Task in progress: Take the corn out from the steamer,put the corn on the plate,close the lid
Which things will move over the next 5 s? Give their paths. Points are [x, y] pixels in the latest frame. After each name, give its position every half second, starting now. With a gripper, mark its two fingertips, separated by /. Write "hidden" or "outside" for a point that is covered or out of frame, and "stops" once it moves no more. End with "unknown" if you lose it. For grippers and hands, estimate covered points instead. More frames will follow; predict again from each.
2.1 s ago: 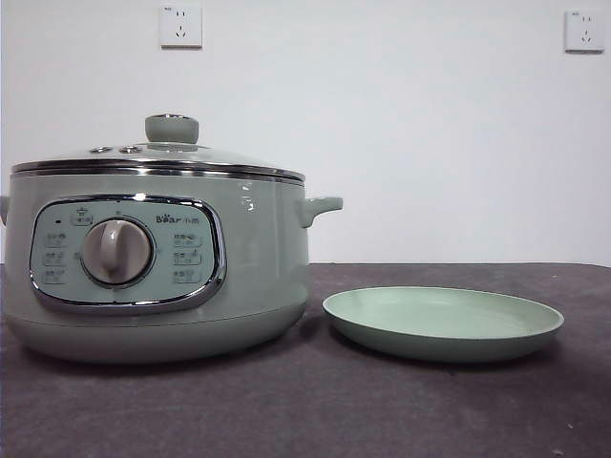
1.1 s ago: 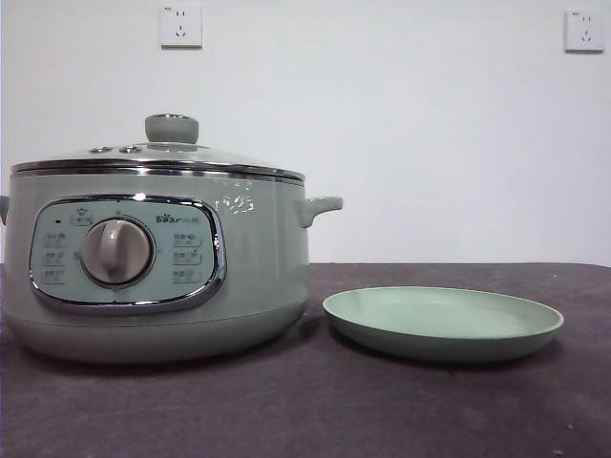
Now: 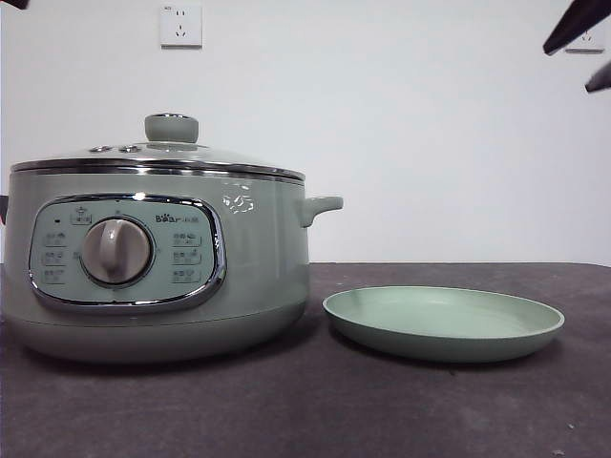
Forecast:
glass steamer lid: [158, 154] [158, 154] [158, 154] [158, 154] [157, 146] [156, 135] hidden hidden hidden hidden hidden
yellow corn cob: hidden hidden hidden hidden hidden hidden hidden hidden hidden [281, 61] [417, 109]
left gripper: [26, 7]/[74, 0] [70, 34]/[120, 1] [140, 91]/[194, 72] [163, 141]/[213, 135] [165, 132]/[204, 132] [164, 114]/[202, 117] outside outside outside outside outside
right gripper: [546, 52]/[587, 90] [533, 36]/[592, 91] [533, 36]/[592, 90] [533, 34]/[592, 89] [530, 19]/[581, 69] [466, 0]/[501, 31] [316, 13]/[351, 28] [163, 101]/[233, 130] [146, 201]/[213, 207] [245, 88]/[285, 78] [392, 127]/[431, 109]

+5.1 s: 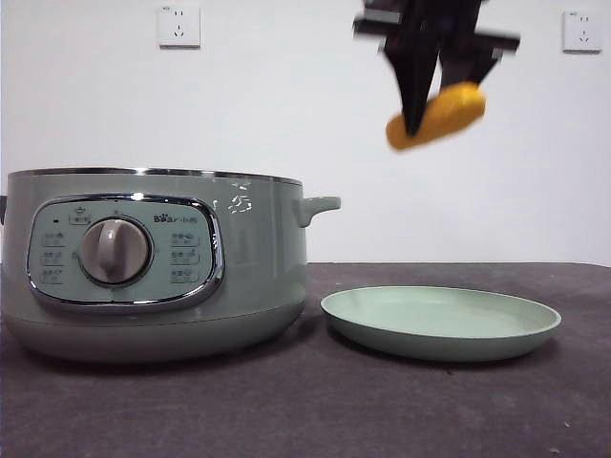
glass steamer lid: hidden hidden hidden hidden [139, 18] [149, 83] [155, 145] [155, 151] stops
yellow corn cob: [436, 116] [436, 287] [435, 307] stops
left gripper: outside outside outside outside outside [156, 59]/[194, 59] [161, 134]/[201, 132] [161, 141]/[202, 139] [160, 141]/[212, 134] [160, 115]/[227, 101] outside
right gripper: [411, 135]/[451, 116] [411, 301]/[447, 285] [400, 323]/[460, 310] [392, 265]/[470, 263] [418, 104]/[495, 120] [453, 9]/[532, 33] outside outside outside outside outside

